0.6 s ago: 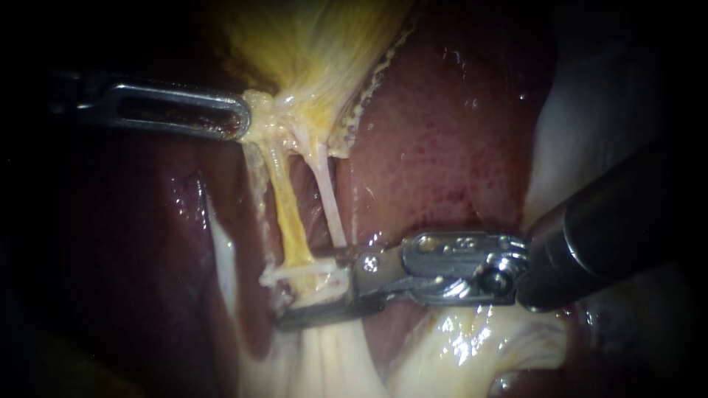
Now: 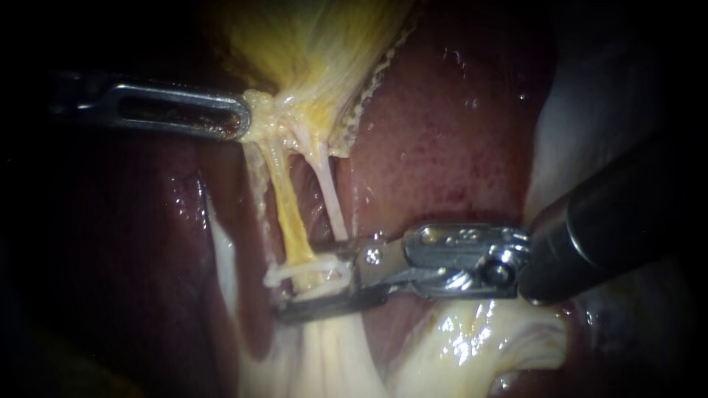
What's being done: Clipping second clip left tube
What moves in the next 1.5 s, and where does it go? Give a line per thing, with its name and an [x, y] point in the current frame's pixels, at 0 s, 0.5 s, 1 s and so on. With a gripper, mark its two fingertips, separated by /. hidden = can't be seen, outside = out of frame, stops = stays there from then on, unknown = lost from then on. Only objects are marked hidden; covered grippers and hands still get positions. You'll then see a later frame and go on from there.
white plastic clip: [310, 277] [313, 254] [297, 253] [286, 266]
right gripper (clip applier): [275, 316]/[271, 274] [272, 290]/[277, 246] [253, 283]/[265, 242] [243, 298]/[253, 257]

